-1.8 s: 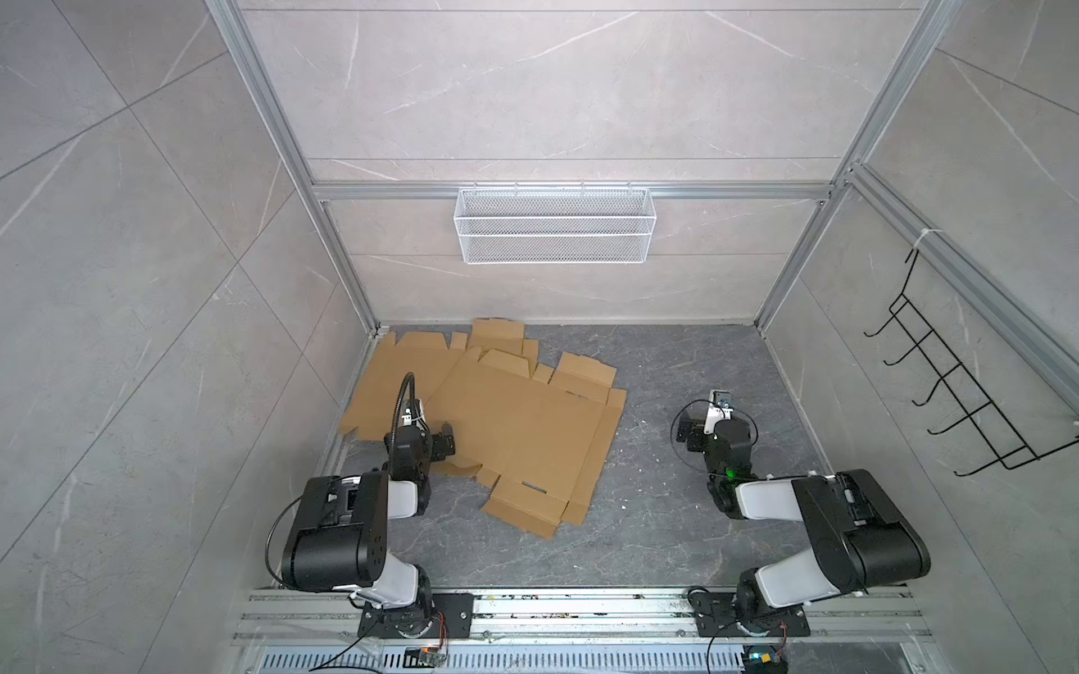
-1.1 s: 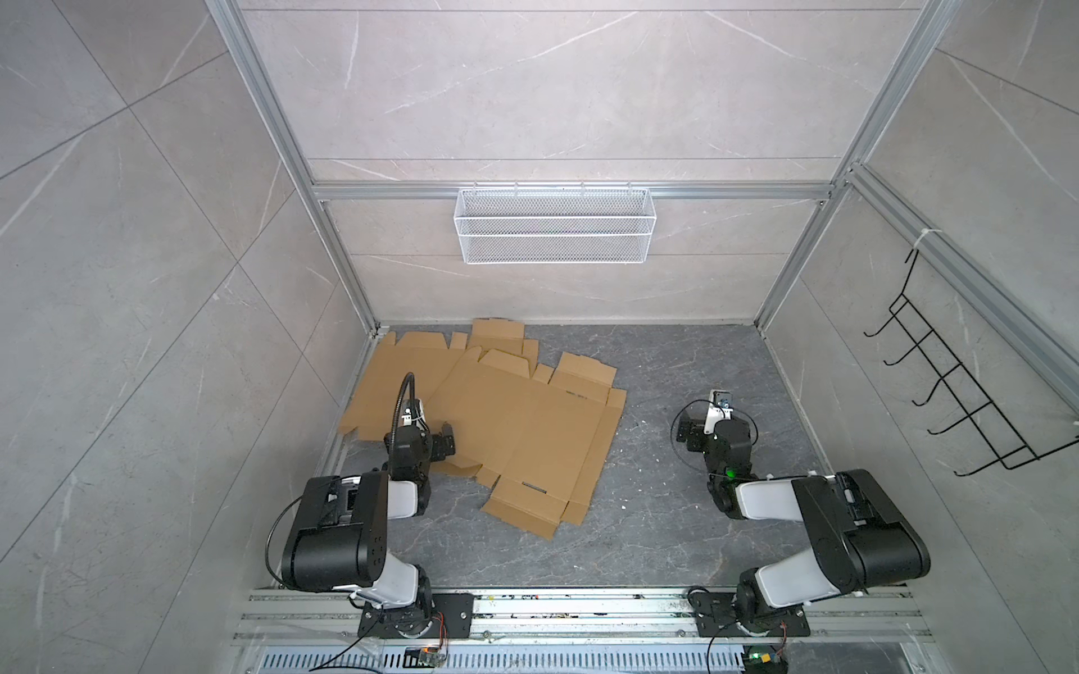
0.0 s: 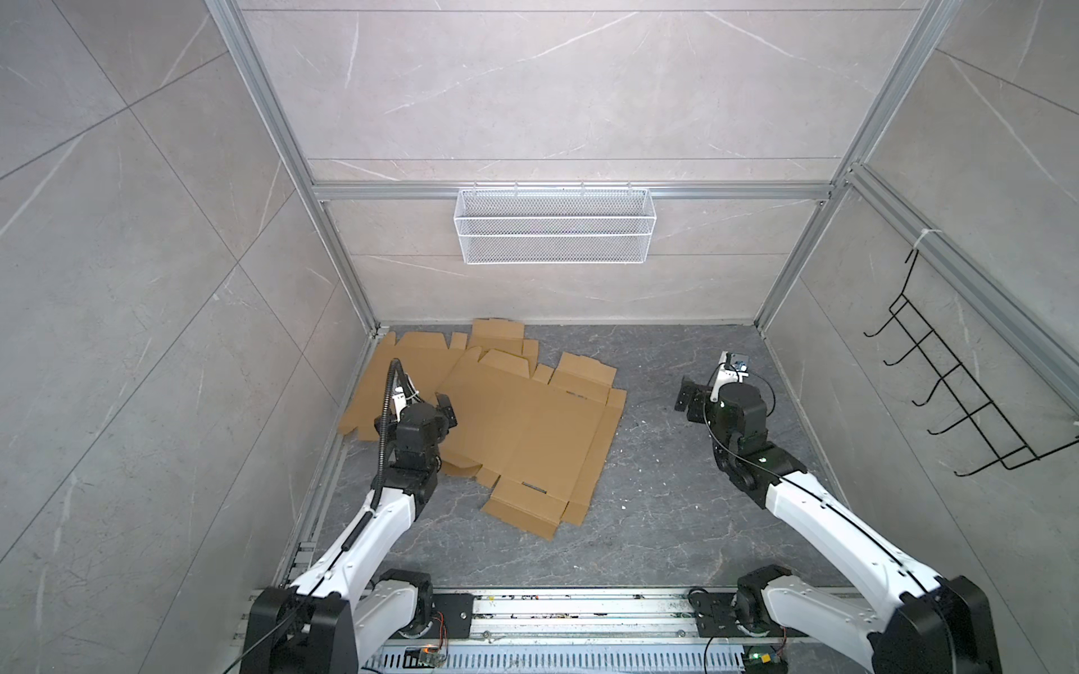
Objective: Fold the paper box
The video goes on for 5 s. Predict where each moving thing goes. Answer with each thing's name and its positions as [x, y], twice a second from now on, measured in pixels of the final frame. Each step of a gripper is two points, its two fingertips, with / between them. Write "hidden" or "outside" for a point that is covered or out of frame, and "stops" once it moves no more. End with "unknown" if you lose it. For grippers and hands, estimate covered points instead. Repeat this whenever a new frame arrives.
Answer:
brown cardboard box blank: [528, 433] [528, 433] [528, 433] [524, 431] [522, 430] [521, 430] [538, 409] [615, 464] [630, 465] [632, 459] [637, 442]
robot's left gripper: [390, 411]/[434, 395] [425, 408]/[458, 394] [499, 419]/[527, 415] [502, 446]/[525, 441] [508, 450]/[526, 446] [511, 456]/[526, 452] [513, 380]/[531, 378] [558, 390]/[575, 391] [590, 458]/[603, 460] [598, 468]/[611, 471] [571, 420]/[585, 420]
robot's right gripper: [685, 378]/[732, 386] [644, 433]/[669, 446] [598, 462]/[615, 475] [586, 454]/[598, 465] [585, 454]/[599, 467] [583, 461]/[590, 467] [618, 414]/[620, 415] [702, 454]/[704, 454] [702, 437]/[704, 436] [692, 430]/[693, 429] [692, 397]/[693, 396]

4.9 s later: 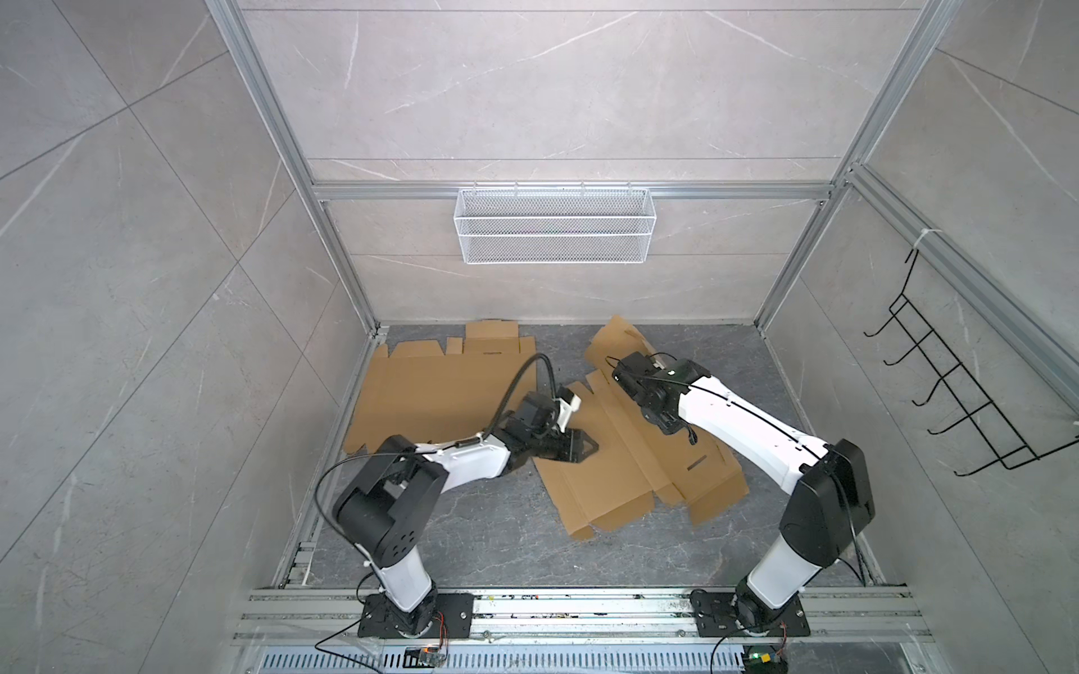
brown cardboard box blank: [639, 441] [627, 445] [616, 449] [614, 450] [614, 450] [610, 452] [609, 452] [606, 455] stops
robot's left gripper: [586, 446]/[599, 447] [541, 351]/[561, 347] [567, 364]/[591, 359] [561, 354]/[587, 352] [568, 359]/[592, 357] [581, 366]/[600, 362] [519, 384]/[537, 377] [547, 407]/[568, 406] [544, 414]/[566, 412] [566, 414]/[587, 413] [548, 399]/[570, 399]
robot's right gripper: [691, 406]/[693, 405] [670, 390]/[671, 388] [658, 392]/[659, 390] stops

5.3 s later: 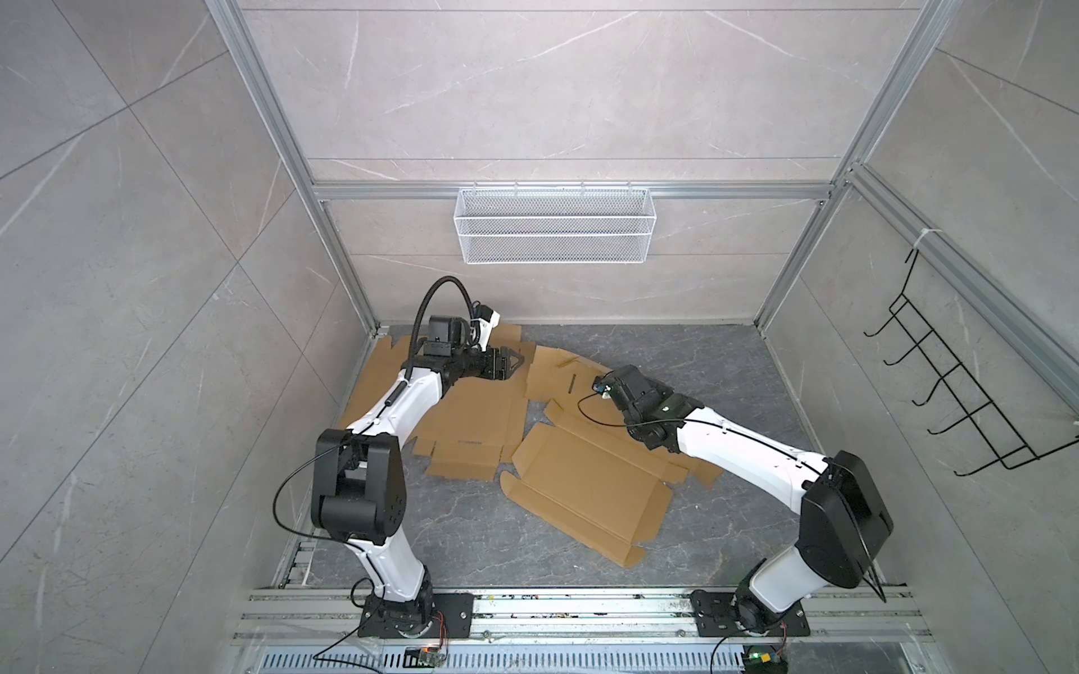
robot's left gripper: [504, 355]/[526, 359] [527, 362]/[543, 370] [543, 374]/[544, 375] [550, 385]/[550, 386] [546, 401]/[549, 402] [522, 387]/[540, 394] [494, 343]/[512, 346] [539, 377]/[552, 387] [554, 385]/[565, 397] [508, 366]/[526, 369] [547, 431]/[558, 431]
robot's right gripper: [652, 393]/[652, 391] [648, 392]/[649, 390] [650, 388]/[651, 386] [650, 399]/[651, 398] [643, 416]/[643, 414] [643, 418]/[643, 416] [643, 419]/[643, 418] [645, 413]/[646, 412] stops

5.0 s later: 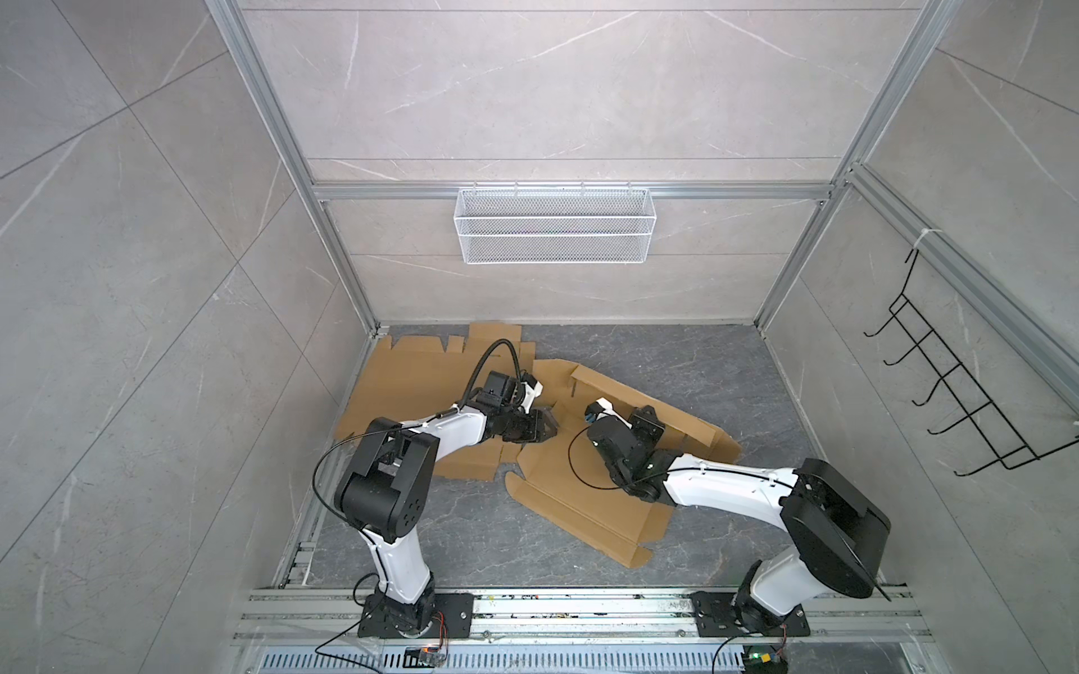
robot's left gripper: [547, 431]/[558, 431] [550, 457]/[560, 457] [553, 442]/[567, 442] [544, 440]/[555, 440] [511, 390]/[526, 388] [520, 355]/[534, 353] [543, 386]/[556, 389] [549, 401]/[563, 406] [555, 405]/[571, 415] [551, 392]/[570, 404] [552, 381]/[570, 392]

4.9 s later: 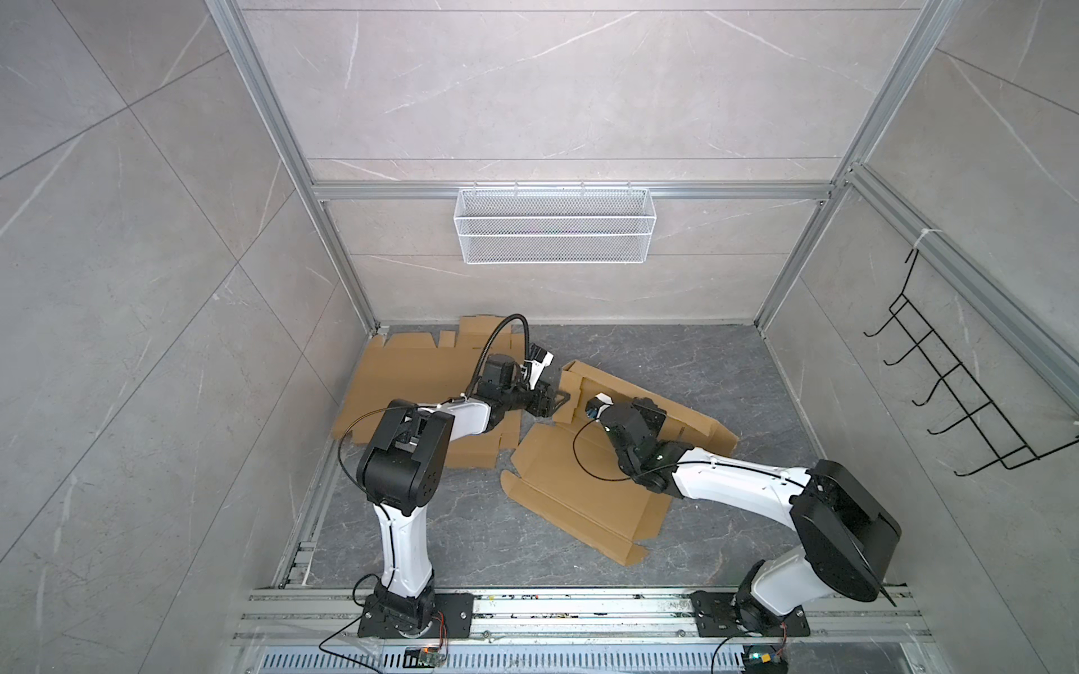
robot's left gripper: [552, 384]/[570, 394] [555, 377]/[571, 386] [561, 378]/[571, 383] [566, 382]/[568, 383] [558, 383]/[559, 384] [552, 390]/[553, 390] [559, 399]/[561, 399] [554, 406]/[556, 406] stops
robot's right gripper: [647, 401]/[648, 399] [646, 400]/[646, 399] [645, 400]/[646, 399] [643, 400]/[643, 399] [639, 410]/[647, 396] [627, 381]/[641, 375] [617, 392]/[630, 394] [627, 396]/[642, 400] [671, 392]/[701, 403] [654, 394]/[681, 405] [655, 393]/[675, 404]

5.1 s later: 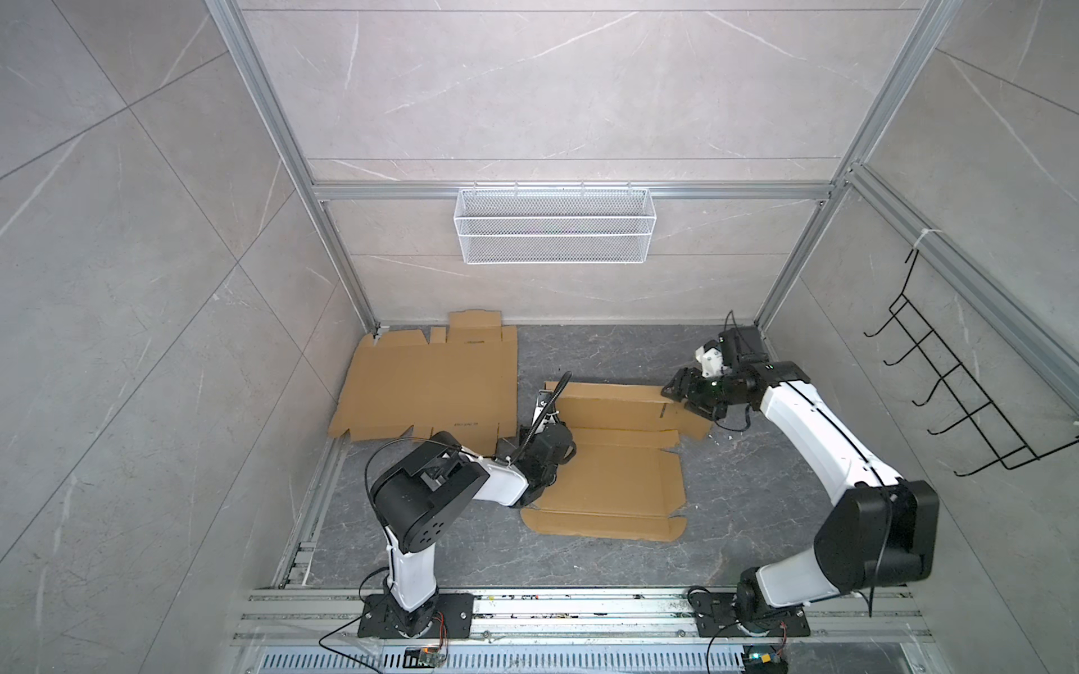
robot's right gripper: [662, 393]/[685, 405] [684, 443]/[701, 456] [667, 435]/[686, 447] [655, 427]/[671, 436] [641, 431]/[658, 436] [632, 434]/[652, 438] [655, 427]/[680, 433] [659, 470]/[669, 474] [660, 457]/[672, 462] [691, 386]/[726, 390] [671, 392]/[699, 390]

